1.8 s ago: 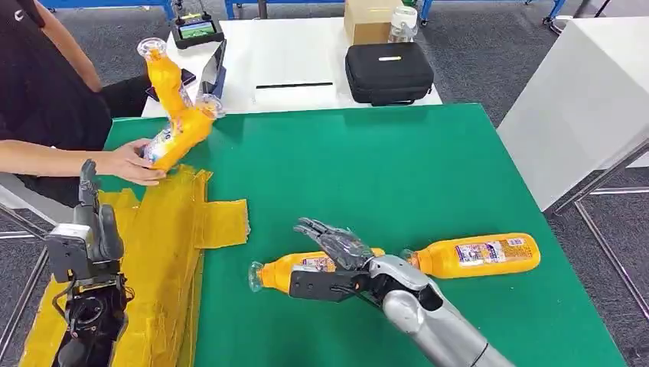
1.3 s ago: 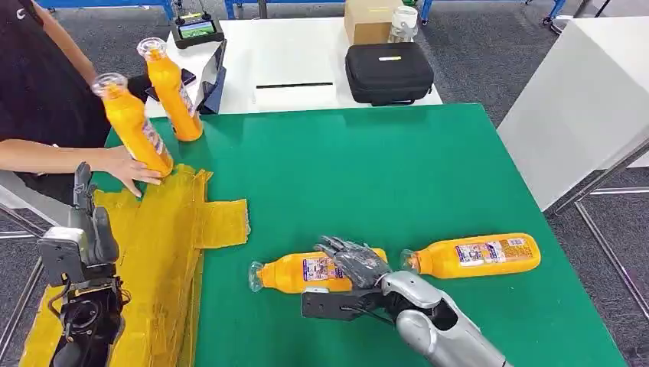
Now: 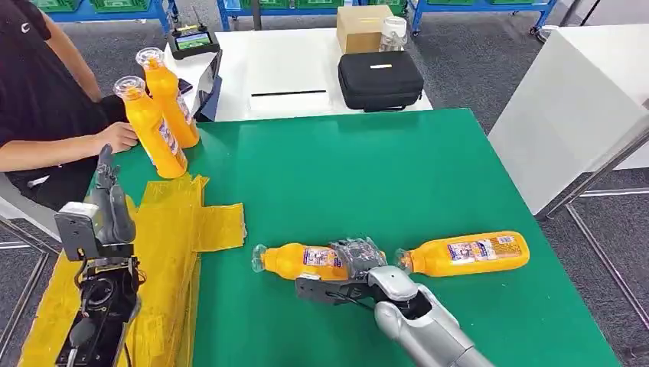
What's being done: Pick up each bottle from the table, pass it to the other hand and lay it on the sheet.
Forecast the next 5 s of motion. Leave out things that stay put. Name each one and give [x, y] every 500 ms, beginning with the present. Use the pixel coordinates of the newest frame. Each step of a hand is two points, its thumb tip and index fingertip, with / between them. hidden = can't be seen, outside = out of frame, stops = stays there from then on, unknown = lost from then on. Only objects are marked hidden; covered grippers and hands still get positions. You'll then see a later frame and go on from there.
orange detergent bottle: [319, 263] [296, 223] [273, 184] [249, 144] [200, 165] [177, 174] [165, 182] [160, 185] [147, 185] [122, 184] [124, 218]
left robot hand: [118, 187]/[107, 146] [143, 189]/[133, 153] [169, 192]/[158, 161] [195, 195]/[184, 168] [194, 182]/[185, 154] [195, 177]/[186, 145] [199, 178]/[188, 146] [195, 179]/[184, 152] [186, 179]/[171, 160] [168, 179]/[147, 166] [163, 217]/[149, 193]
right robot hand: [334, 278]/[331, 246] [318, 245]/[313, 209] [302, 212]/[295, 171] [286, 178]/[278, 133] [242, 196]/[234, 147] [224, 207]/[211, 154] [214, 216]/[198, 161] [210, 219]/[189, 163] [221, 216]/[200, 158] [254, 207]/[253, 147] [369, 208]/[369, 146]

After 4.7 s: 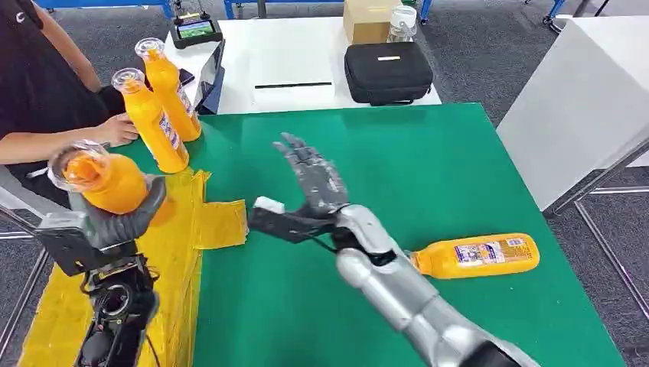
orange detergent bottle: [112, 183] [132, 242] [170, 245] [177, 246] [172, 250] [113, 200] [98, 124] [115, 97] stops
orange detergent bottle: [475, 256] [475, 256] [475, 256] [475, 256] [475, 256] [475, 256] [475, 256] [475, 256] [478, 255] [486, 261] [501, 270]
left robot hand: [161, 179]/[137, 168] [165, 243]/[156, 210] [196, 255]/[198, 214] [216, 253]/[224, 216] [152, 221]/[151, 191] [82, 218]/[90, 174] [65, 212]/[80, 161] [71, 201]/[88, 152] [71, 199]/[89, 149] stops
right robot hand: [267, 204]/[274, 143] [437, 211]/[433, 149] [494, 250]/[493, 186] [485, 271]/[512, 200] [535, 284]/[556, 221] [558, 292]/[582, 236] [512, 284]/[531, 239] [472, 276]/[481, 236] [469, 274]/[475, 235] [484, 279]/[489, 236] [516, 287]/[522, 249]
human hand: [130, 115]/[139, 128] [130, 116]/[140, 128] [140, 121]/[149, 132] [127, 133]/[140, 141] [129, 187]/[146, 202] [93, 189]/[114, 209] [102, 146]/[121, 164] [124, 125]/[144, 143] [124, 125]/[147, 142] [113, 112]/[124, 131] outside

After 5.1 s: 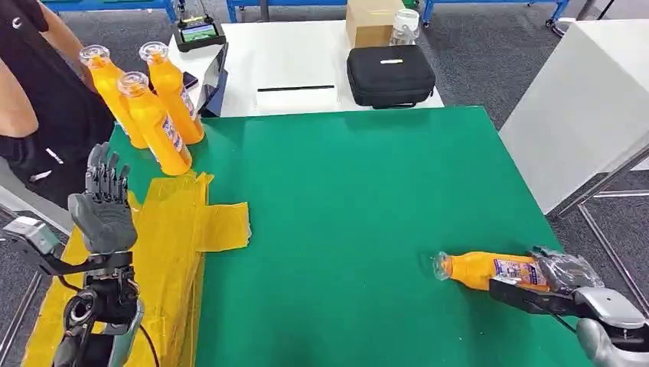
orange detergent bottle: [504, 272] [506, 267] [466, 249] [382, 205] [311, 188] [240, 172] [194, 165] [184, 179] [183, 184] [152, 187] [131, 194]
left robot hand: [74, 196]/[94, 148] [76, 187]/[95, 139] [84, 182]/[101, 138] [122, 184]/[123, 147] [167, 189]/[157, 143] [212, 194]/[190, 138] [237, 197]/[208, 137] [225, 197]/[199, 145] [221, 201]/[203, 159] [194, 192]/[175, 163] [169, 193]/[137, 169]
right robot hand: [522, 289]/[529, 251] [527, 287]/[533, 252] [495, 266]/[492, 248] [408, 208]/[389, 244] [346, 197]/[334, 211] [284, 187]/[279, 178] [243, 185]/[243, 161] [230, 199]/[232, 173] [227, 205]/[229, 179] [260, 216]/[262, 182] [311, 213]/[309, 170]

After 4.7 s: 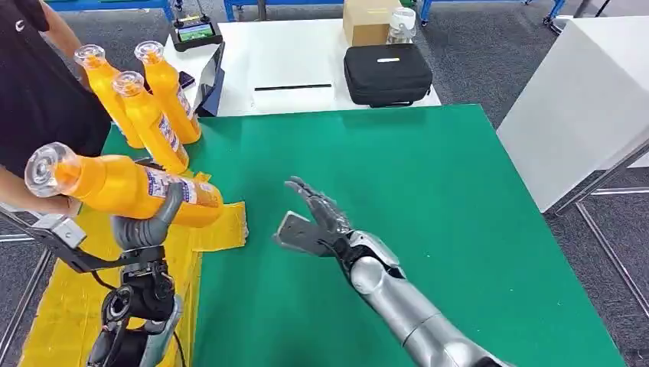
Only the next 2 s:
orange detergent bottle: [132, 188] [130, 199] [167, 233] [203, 240] [205, 238]
left robot hand: [177, 185]/[155, 162] [163, 199]/[125, 173] [175, 251]/[172, 209] [210, 258]/[214, 217] [214, 256]/[219, 211]
right robot hand: [283, 221]/[285, 182] [330, 208]/[326, 162] [364, 197]/[351, 148] [366, 197]/[353, 150] [370, 204]/[357, 157]
human hand: [81, 192]/[78, 207] [87, 182]/[82, 202] [87, 182]/[81, 202] [90, 181]/[84, 200] [95, 174]/[89, 194]

